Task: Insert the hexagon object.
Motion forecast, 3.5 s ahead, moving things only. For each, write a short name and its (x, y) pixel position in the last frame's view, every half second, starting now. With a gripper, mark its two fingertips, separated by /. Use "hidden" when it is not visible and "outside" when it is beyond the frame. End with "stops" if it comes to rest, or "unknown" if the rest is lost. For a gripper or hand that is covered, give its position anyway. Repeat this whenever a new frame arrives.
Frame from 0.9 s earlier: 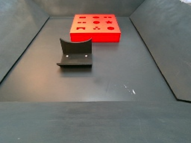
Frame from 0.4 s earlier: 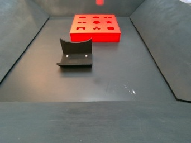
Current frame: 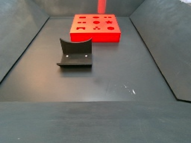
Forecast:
red hexagonal peg: (102, 4) (104, 7) (111, 7) (112, 10) (112, 13) (112, 13) (112, 15) (112, 17)
robot gripper: outside outside outside outside (109, 1)/(117, 0) (109, 3)/(118, 2) (109, 6)/(118, 5) (108, 12)/(117, 10)

